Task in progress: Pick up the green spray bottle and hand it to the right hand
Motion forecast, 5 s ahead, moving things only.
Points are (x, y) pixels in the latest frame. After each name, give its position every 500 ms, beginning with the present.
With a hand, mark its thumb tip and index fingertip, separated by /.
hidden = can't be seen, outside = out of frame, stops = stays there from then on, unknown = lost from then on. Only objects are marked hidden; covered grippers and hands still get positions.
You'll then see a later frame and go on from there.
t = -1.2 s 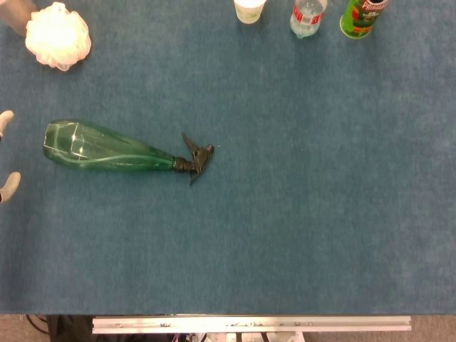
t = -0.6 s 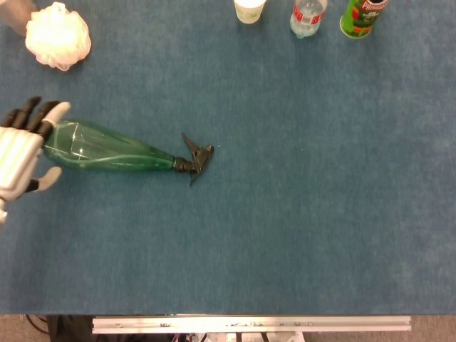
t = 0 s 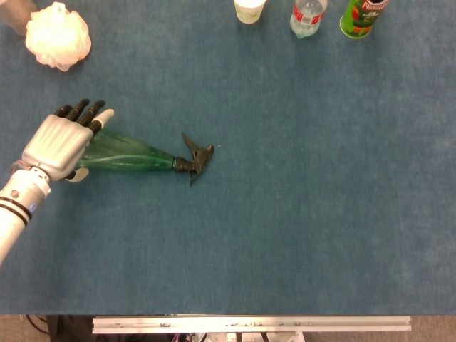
green spray bottle: (118, 150) (117, 150) (124, 143) (153, 136) (188, 130) (215, 123) (237, 125) (246, 122) (243, 115) (247, 115) (249, 115)
left robot hand: (86, 170)/(112, 112) (83, 169)/(109, 114) (89, 164)/(111, 111) (118, 164)/(134, 107) (156, 168)/(166, 106) (188, 171)/(194, 106) (208, 174)/(214, 109) (217, 171)/(223, 107) (219, 166)/(221, 102) (222, 168)/(225, 104) (226, 169)/(228, 105)
right robot hand: outside outside outside outside (394, 144)/(395, 88) (351, 155)/(360, 66) (309, 150)/(320, 56) (280, 142)/(295, 48) (264, 130)/(284, 38) (260, 120)/(284, 28) (254, 115)/(271, 32)

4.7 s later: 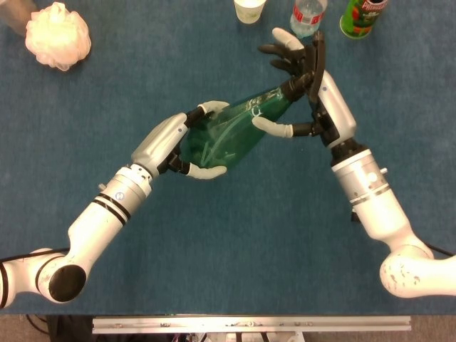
green spray bottle: (249, 115) (249, 115) (250, 112) (251, 112) (251, 112) (253, 110) (254, 108) (256, 107) (263, 108) (293, 110) (310, 105)
left robot hand: (225, 169)/(228, 105) (227, 169)/(229, 105) (229, 169)/(230, 104) (230, 168)/(231, 103) (230, 167)/(231, 103) (230, 166)/(232, 101) (231, 164)/(233, 99) (234, 157)/(233, 97) (231, 145)/(229, 90) (218, 130)/(219, 86) (201, 129)/(199, 80)
right robot hand: (254, 120)/(275, 31) (254, 111)/(269, 33) (254, 105)/(265, 34) (256, 100)/(264, 37) (257, 97)/(264, 38) (260, 95)/(265, 42) (263, 92)/(268, 41) (264, 90)/(269, 42) (266, 88)/(270, 42) (275, 83)/(274, 47) (303, 71)/(286, 52)

